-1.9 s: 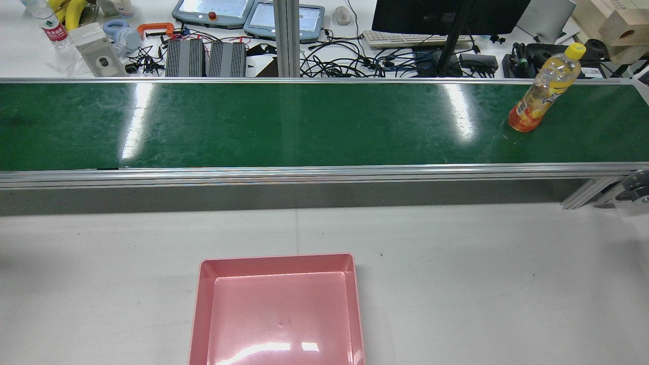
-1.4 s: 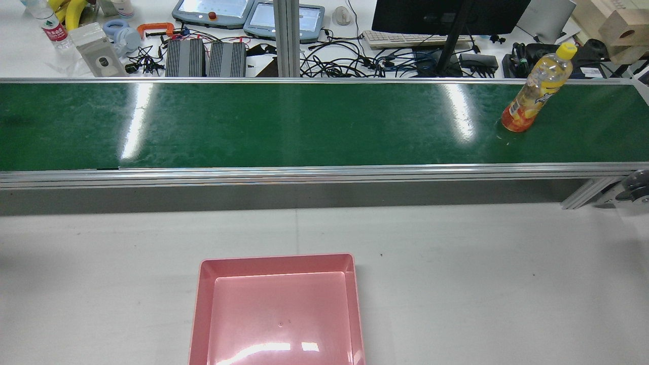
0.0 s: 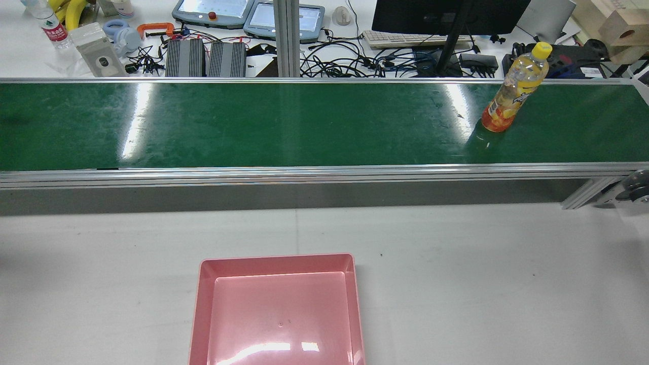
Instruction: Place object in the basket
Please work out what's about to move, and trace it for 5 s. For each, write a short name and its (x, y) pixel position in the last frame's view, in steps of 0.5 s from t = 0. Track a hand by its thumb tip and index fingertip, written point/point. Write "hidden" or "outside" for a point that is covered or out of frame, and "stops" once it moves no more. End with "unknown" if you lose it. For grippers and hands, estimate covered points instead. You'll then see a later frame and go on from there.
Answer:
orange drink bottle with yellow cap: (516, 89) (508, 89) (497, 89) (486, 89) (474, 89) (462, 89) (451, 88) (441, 88) (431, 88) (422, 88) (417, 88)

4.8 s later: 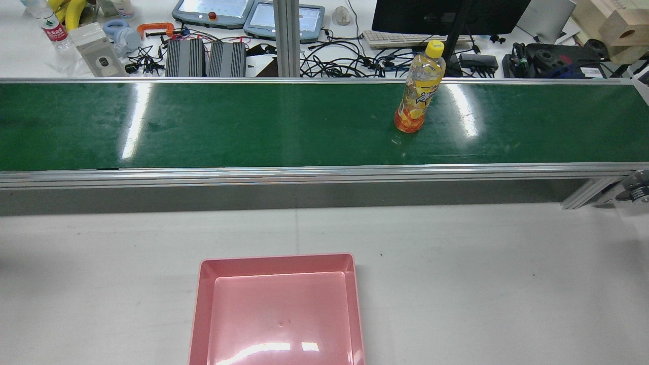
orange drink bottle with yellow cap: (420, 88) (411, 88) (400, 88) (385, 88) (379, 88) (366, 88) (359, 88) (348, 87) (335, 87) (328, 87) (320, 87)

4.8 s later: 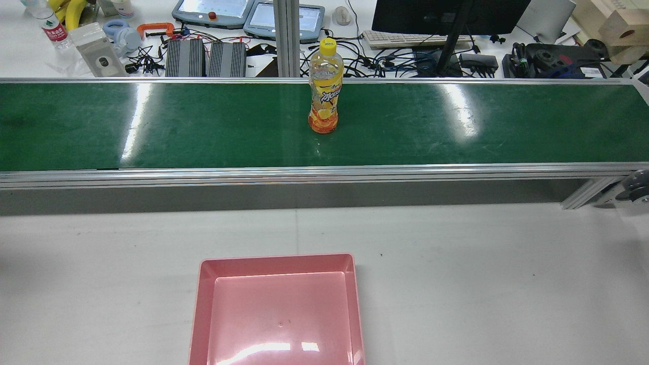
orange drink bottle with yellow cap: (324, 87) (311, 87) (299, 87) (285, 87) (276, 87) (267, 87) (258, 87) (246, 87) (234, 86) (221, 86) (213, 86)
five-fingered robot hand: outside outside outside outside (8, 67)/(19, 1) (44, 72)/(54, 3) (79, 78)/(87, 4) (95, 82)/(99, 5) (111, 86)/(112, 7) (125, 94)/(121, 14) (142, 103)/(137, 26)

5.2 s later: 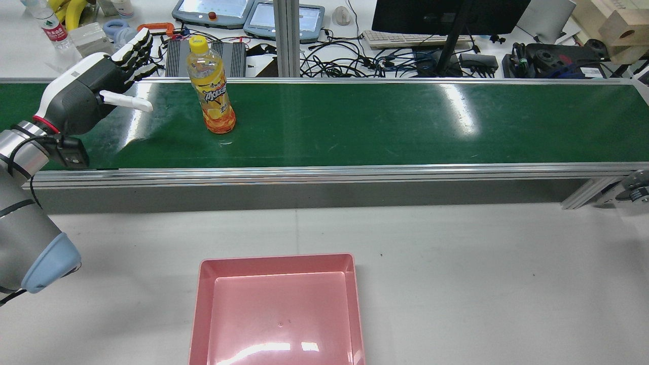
orange drink bottle with yellow cap: (211, 86) (197, 86) (184, 86) (172, 86) (161, 86) (151, 85) (158, 98) (190, 143) (231, 208) (269, 271) (303, 309)
five-fingered robot hand: (150, 107)/(146, 30) (157, 100)/(162, 30) (161, 99)/(165, 29) (164, 98)/(168, 28) (168, 87)/(171, 37) (171, 75)/(174, 46) (188, 88)/(195, 65) (223, 138)/(239, 112) (265, 210)/(286, 181) (304, 278)/(334, 231) (333, 323)/(364, 255)

